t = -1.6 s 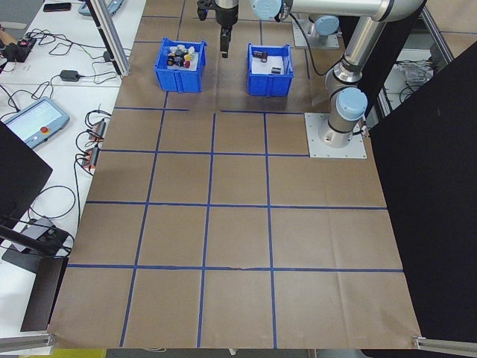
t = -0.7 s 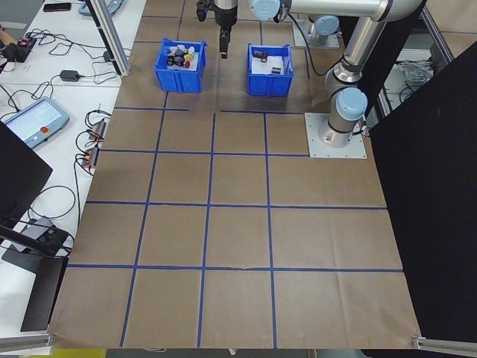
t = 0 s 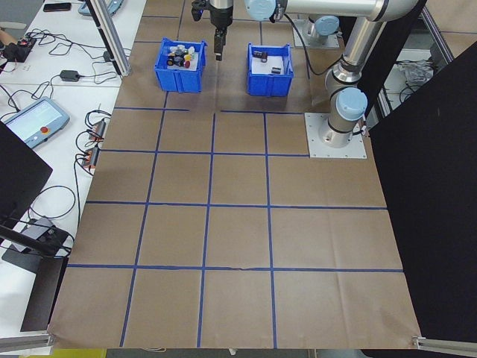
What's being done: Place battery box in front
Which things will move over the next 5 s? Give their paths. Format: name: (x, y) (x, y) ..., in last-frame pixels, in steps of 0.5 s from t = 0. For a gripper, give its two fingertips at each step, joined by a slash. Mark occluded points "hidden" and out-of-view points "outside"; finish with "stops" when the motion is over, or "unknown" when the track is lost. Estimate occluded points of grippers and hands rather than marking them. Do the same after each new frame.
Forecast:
blue bin with coloured buttons: (180, 66) (180, 66) (180, 66) (180, 66) (180, 66) (180, 66) (180, 66) (180, 66) (179, 59) (180, 35) (180, 10)
robot's left gripper: (219, 60)/(223, 46) (221, 61)/(225, 47) (221, 62)/(224, 48) (230, 63)/(225, 49) (255, 64)/(241, 52) (280, 61)/(262, 54) (295, 58)/(277, 55) (295, 60)/(277, 60) (294, 61)/(276, 60) (296, 60)/(278, 60) (297, 61)/(280, 62)
robot's right gripper: outside outside outside (206, 12)/(191, 6) (210, 34)/(192, 31) (211, 56)/(193, 54) (211, 60)/(194, 59) (201, 63)/(199, 62) (196, 57)/(196, 57) (191, 29)/(191, 29) (198, 0)/(198, 0)

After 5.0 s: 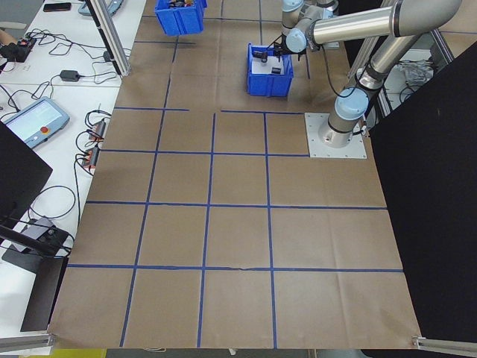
blue bin with coloured buttons: (180, 10) (196, 8) (212, 5) (218, 4) (220, 4) (221, 4) (222, 3) (223, 3) (223, 2) (225, 3) (237, 8)
blue bin with batteries: (270, 70) (267, 70) (264, 70) (245, 69) (220, 67) (202, 65) (195, 63) (187, 61) (184, 62) (184, 64) (185, 67)
robot's left gripper: (297, 61)/(280, 62) (290, 66)/(289, 66) (283, 62)/(283, 62) (268, 65)/(268, 65) (244, 63)/(244, 63) (214, 57)/(214, 57) (198, 55)/(198, 55) (202, 53)/(202, 53) (205, 53)/(204, 52) (213, 55)/(195, 53) (212, 52)/(195, 49)
robot's right gripper: (198, 0)/(198, 0) outside outside outside outside outside outside outside outside outside (250, 0)/(250, 0)

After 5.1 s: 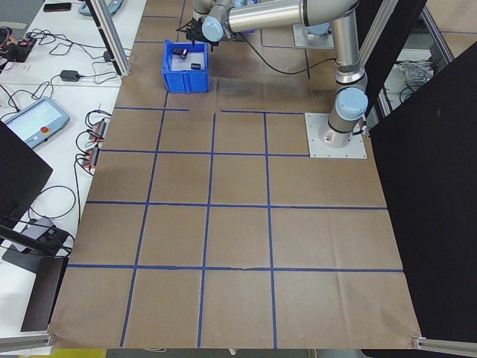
blue bin with coloured buttons: (240, 10) (244, 18) (248, 25) (250, 34) (250, 45) (250, 53) (250, 57) (250, 62) stops
robot's left gripper: (211, 52)/(195, 48) (211, 60)/(197, 49) (221, 67)/(216, 55) (227, 71)/(228, 58) (234, 68)/(236, 54) (236, 68)/(238, 54) (240, 72)/(242, 58) (237, 71)/(239, 58) stops
robot's right gripper: (254, 3)/(254, 3) (264, 11)/(264, 11) (267, 18)/(267, 18) (269, 26)/(269, 26) (267, 37)/(267, 37) (266, 48)/(266, 48) (271, 53)/(261, 51) (275, 52)/(259, 49) (270, 40)/(253, 35) (253, 12)/(239, 2) outside

